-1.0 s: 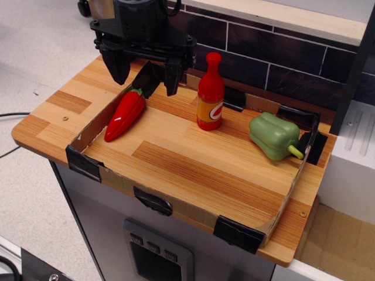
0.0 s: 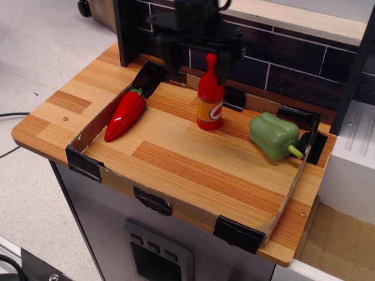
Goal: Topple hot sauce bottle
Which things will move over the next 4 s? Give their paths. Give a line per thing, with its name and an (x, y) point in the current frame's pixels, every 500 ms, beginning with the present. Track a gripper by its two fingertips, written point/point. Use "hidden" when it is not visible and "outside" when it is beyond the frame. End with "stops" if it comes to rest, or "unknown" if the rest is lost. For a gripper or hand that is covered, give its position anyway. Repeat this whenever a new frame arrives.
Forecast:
red hot sauce bottle: (210, 97) (210, 97) (212, 97) (214, 92) (210, 83) (201, 88) (191, 98) (187, 114) (191, 126)
black robot gripper: (174, 73)/(221, 85) (188, 63)/(234, 74) (200, 71)/(226, 78) (207, 65)/(226, 71) (195, 61)/(213, 66) (181, 80)/(198, 85) (165, 106)/(183, 111) (155, 134)/(183, 142) (149, 150)/(194, 162)

